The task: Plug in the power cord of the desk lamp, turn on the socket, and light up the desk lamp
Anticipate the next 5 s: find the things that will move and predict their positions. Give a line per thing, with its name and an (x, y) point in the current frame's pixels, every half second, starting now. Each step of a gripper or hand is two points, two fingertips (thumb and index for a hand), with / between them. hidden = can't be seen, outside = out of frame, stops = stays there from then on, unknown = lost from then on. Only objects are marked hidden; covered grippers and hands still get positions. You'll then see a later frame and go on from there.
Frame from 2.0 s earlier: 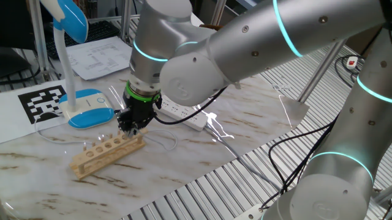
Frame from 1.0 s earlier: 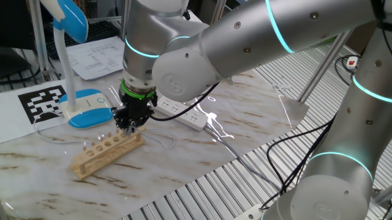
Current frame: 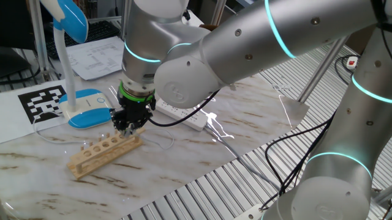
white power plug: (128, 132) (127, 134) (127, 134) (127, 134) (127, 134) (126, 142) stops
gripper: (124, 134)/(130, 133) (119, 135)/(132, 134) (120, 136)/(132, 134) (120, 135)/(132, 133) (120, 135)/(132, 133) (120, 135)/(132, 133) (120, 135)/(132, 133) (121, 133)/(133, 131) (126, 128)/(138, 126) (137, 119)/(149, 117) (147, 114)/(158, 112)

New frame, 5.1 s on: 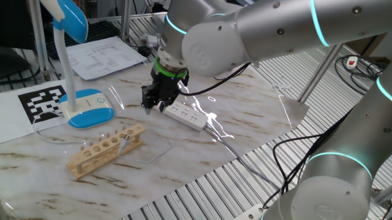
white power plug: (124, 144) (124, 144) (124, 144) (124, 143) (125, 141) (126, 139) (125, 135) (122, 129) (122, 125) (125, 125) (128, 127)
human hand: outside outside (112, 77)/(110, 86) (119, 98)/(117, 107) (124, 111)/(120, 117) (129, 124)/(123, 128) (132, 130)/(126, 134) (130, 126)/(129, 132) stops
gripper: (148, 113)/(159, 111) (153, 109)/(164, 107) (156, 106)/(162, 104) (159, 104)/(159, 104) stops

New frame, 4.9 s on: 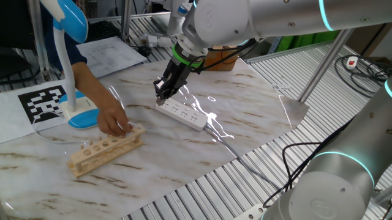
human hand: (129, 124)/(129, 131) (130, 123)/(129, 133) (132, 120)/(127, 132) (127, 101)/(124, 109) (125, 58)/(122, 65) (124, 40)/(122, 47) outside outside outside outside outside
gripper: (158, 104)/(158, 104) (158, 104)/(158, 104) (158, 104)/(158, 104) (158, 104)/(158, 104) (158, 104)/(158, 104) (157, 104)/(157, 104) (154, 106)/(154, 106) (146, 108)/(146, 108) (141, 115)/(146, 113) (132, 121)/(143, 117) (128, 124)/(139, 120)

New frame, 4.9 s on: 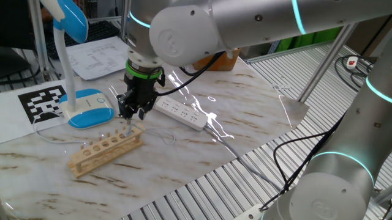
white power plug: (127, 131) (127, 131) (127, 131) (127, 131) (127, 131) (127, 132) (127, 133) (127, 132) (129, 129) (135, 123) (142, 116)
gripper: (128, 123)/(139, 119) (126, 126)/(137, 122) (125, 130)/(136, 126) (125, 133)/(134, 130) (126, 133)/(132, 132) (126, 134)/(131, 133) (126, 135)/(131, 133) (126, 134)/(131, 133) (127, 132)/(132, 130) (129, 127)/(135, 125) (135, 120)/(141, 120)

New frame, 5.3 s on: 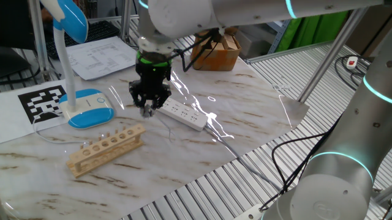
white power plug: (147, 112) (153, 106) (159, 100) (161, 93) (162, 88) (162, 86) (162, 87) (162, 87) (163, 87) (165, 87) (168, 87)
gripper: (143, 115)/(148, 116) (149, 109)/(155, 110) (156, 102)/(160, 103) (159, 91)/(163, 93) (160, 85)/(164, 87) (160, 85)/(164, 87) (160, 86)/(163, 88) (160, 86)/(163, 88) (160, 87)/(164, 89) (163, 85)/(167, 87) (165, 86)/(169, 88)

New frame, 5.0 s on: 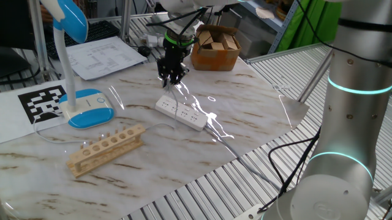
white power plug: (168, 87) (166, 90) (165, 93) (166, 95) stops
gripper: (165, 86)/(169, 88) (164, 89)/(167, 91) (163, 91)/(166, 93) (163, 93)/(167, 95) stops

